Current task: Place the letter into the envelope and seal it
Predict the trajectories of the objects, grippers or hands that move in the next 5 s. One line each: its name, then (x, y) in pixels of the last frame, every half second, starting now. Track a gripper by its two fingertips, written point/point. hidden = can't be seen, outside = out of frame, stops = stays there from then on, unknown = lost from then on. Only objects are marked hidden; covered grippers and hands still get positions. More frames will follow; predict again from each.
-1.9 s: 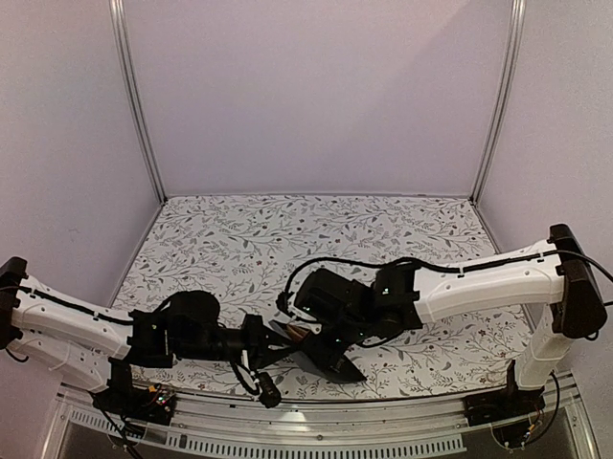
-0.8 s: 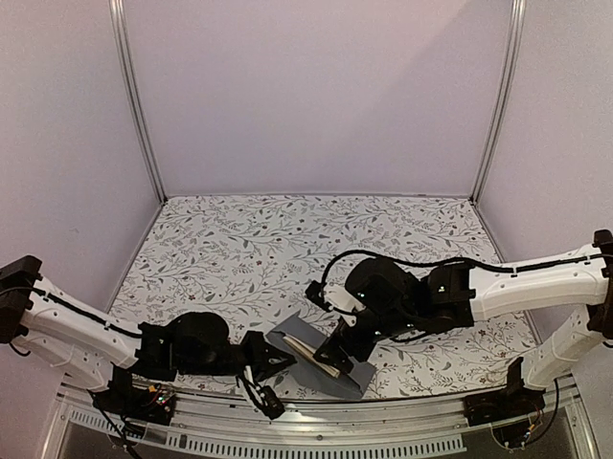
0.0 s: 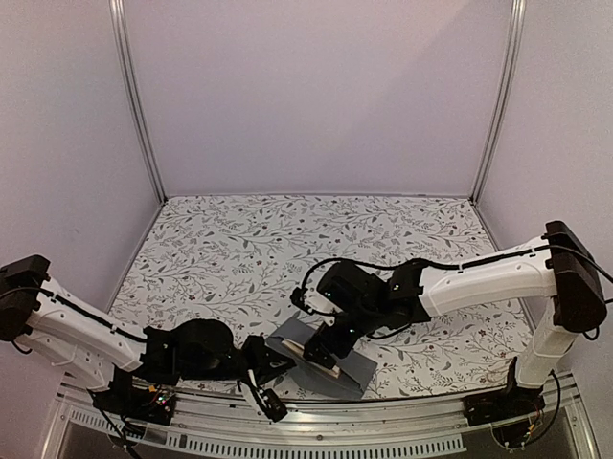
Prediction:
grey envelope: (321, 360) (321, 360) (321, 361) (321, 361) (321, 361) (325, 355) (323, 352) (323, 357) (323, 359) (317, 358) (308, 350)
folded cream letter: (312, 358) (311, 359) (311, 361) (311, 362) (312, 360) (315, 352) (316, 350) (316, 359) (316, 363) (310, 361) (303, 350)
robot's left gripper: (294, 364)/(294, 364) (293, 364)/(293, 364) (294, 365)/(294, 365) (293, 365)/(293, 365) (293, 364)/(293, 364) (302, 333)/(288, 357) (291, 298)/(297, 351) (257, 296)/(286, 318) (244, 330)/(266, 333) (260, 336)/(276, 337) (274, 324)/(289, 325)
robot's right gripper: (306, 355)/(330, 324) (301, 356)/(324, 328) (296, 349)/(318, 320) (294, 348)/(319, 321) (296, 347)/(320, 322) (306, 322)/(334, 297) (331, 299)/(362, 283) (339, 322)/(362, 308) (361, 364)/(389, 347) (389, 376)/(404, 367) (354, 378)/(369, 368)

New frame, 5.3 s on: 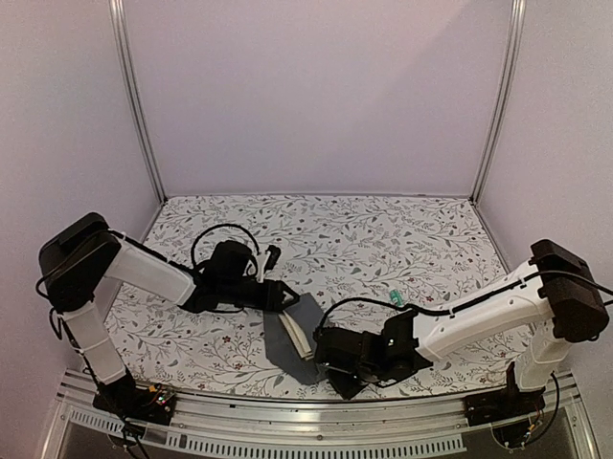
folded cream letter: (297, 336) (296, 321) stops
green and white glue stick: (398, 304) (398, 304) hidden hidden hidden hidden hidden (398, 304) (398, 304) (386, 293) (367, 277)
white glue cap: hidden hidden hidden hidden hidden hidden hidden (404, 316) (404, 316) (392, 306) (374, 291)
robot's left gripper: (285, 298)/(299, 299) (316, 269)/(329, 274) (278, 260)/(296, 265) (272, 302)/(285, 306) (293, 306)/(303, 309) (301, 303)/(309, 307) (291, 297)/(302, 302) (269, 282)/(288, 292) (266, 279)/(285, 289) stops
robot's right gripper: (331, 382)/(346, 371) (299, 381)/(312, 367) (343, 322)/(366, 311) (339, 316)/(358, 310) (336, 330)/(344, 327) (325, 341)/(333, 339) (330, 334)/(346, 328) (382, 279)/(409, 274) (393, 305)/(411, 299) (392, 306)/(403, 302) (377, 293)/(383, 291)

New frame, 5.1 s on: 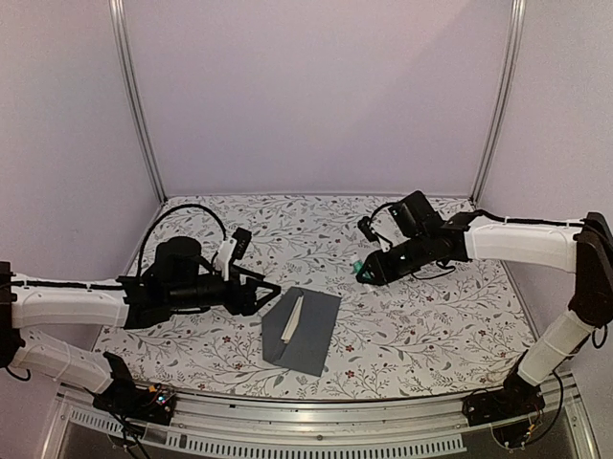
green and white glue stick: (362, 273) (308, 268) (283, 249) (270, 257) (269, 254) (271, 259) (270, 260) (273, 271) (284, 294) (297, 318) (307, 327)
white glue cap: (369, 287) (315, 286) (284, 271) (270, 278) (268, 275) (270, 281) (268, 281) (267, 290) (273, 310) (284, 330) (291, 337)
robot's left gripper: (263, 279)/(280, 290) (259, 275)/(266, 288) (265, 277)/(274, 292) (273, 277)/(282, 290) (263, 274)/(273, 282) (271, 277)/(284, 295) (271, 278)/(275, 282) (270, 281)/(274, 287) (284, 311)/(287, 320) (293, 332)/(294, 342) (301, 334)/(302, 343)
robot's right gripper: (358, 279)/(364, 277) (300, 280)/(305, 276) (276, 250)/(282, 248) (262, 262)/(269, 260) (261, 259)/(268, 257) (264, 263)/(270, 261) (260, 267)/(267, 265) (260, 283)/(283, 271) (274, 313)/(297, 298) (290, 321)/(310, 311) (296, 333)/(309, 326)

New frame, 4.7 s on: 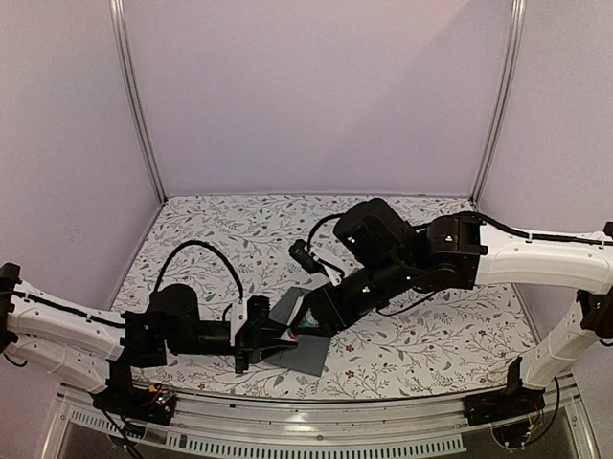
green and white glue stick: (303, 326) (310, 327) (312, 330) (316, 322) (317, 321) (319, 325) (319, 329) stops
white glue cap: (287, 336) (294, 338) (297, 341) (300, 332) (301, 332) (303, 335) (302, 338) stops
robot's left gripper: (296, 335)/(297, 344) (303, 336)/(304, 344) (303, 327)/(306, 356) (301, 330)/(304, 350) (303, 331)/(306, 346) (306, 335)/(308, 345) (310, 333)/(313, 347) (309, 331)/(313, 346) (307, 332)/(310, 348) (307, 333)/(311, 350) (309, 338)/(311, 347)
robot's right gripper: (293, 328)/(309, 320) (302, 334)/(310, 329) (303, 334)/(311, 331) (309, 326)/(316, 322) (309, 326)/(316, 322) (311, 330)/(318, 326) (311, 334)/(317, 330) stops

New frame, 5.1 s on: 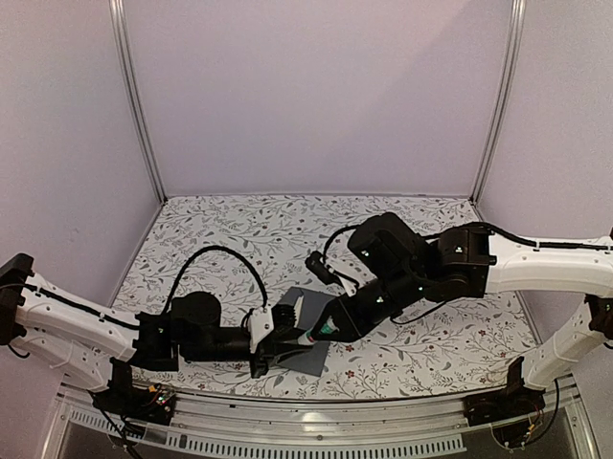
green and white glue stick: (323, 330) (328, 319) (329, 312) (349, 290) (373, 273) (361, 293) (350, 302) (338, 309) (324, 310) (318, 317) (318, 310)
white glue cap: (306, 339) (310, 329) (312, 321) (306, 320) (298, 343) (301, 392) (296, 424) (290, 420) stops
robot's left gripper: (309, 337)/(311, 347) (313, 324)/(316, 333) (314, 317)/(317, 327) (312, 308)/(316, 318) (295, 323)/(298, 332) (293, 323)/(296, 353) (288, 317)/(297, 352) (261, 279)/(281, 299) (249, 290)/(264, 294) (264, 297)/(270, 298) (282, 303)/(285, 303)
robot's right gripper: (314, 335)/(321, 331) (323, 319)/(330, 315) (325, 313)/(332, 309) (329, 303)/(335, 299) (375, 265)/(381, 262) (347, 307)/(352, 303) (347, 305)/(354, 301) (334, 322)/(340, 317) (317, 314)/(323, 308) (311, 325)/(317, 320) (314, 317)/(320, 312)

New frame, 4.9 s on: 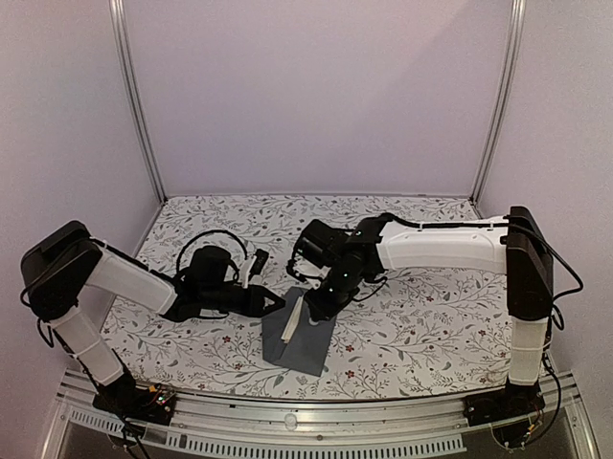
green and white glue stick: (319, 310) (312, 307) (305, 311) (299, 320) (296, 319) (290, 318) (283, 318) (276, 317) (266, 314) (261, 308) (254, 286)
robot's left gripper: (281, 303)/(284, 303) (274, 295)/(281, 303) (281, 310)/(283, 340) (298, 327)/(299, 339) (299, 329)/(300, 337) (298, 326)/(297, 334) (289, 327)/(284, 333) (286, 330)/(281, 336) (276, 326)/(270, 332) (272, 322)/(267, 329) (267, 297)/(266, 303)
robot's right gripper: (314, 317)/(321, 312) (309, 316)/(315, 311) (295, 317)/(300, 313) (289, 331)/(294, 326) (280, 331)/(297, 317) (291, 298)/(306, 280) (281, 292)/(286, 267) (266, 298)/(274, 275) (262, 299)/(267, 283) (257, 293)/(259, 286) (244, 266)/(251, 262)

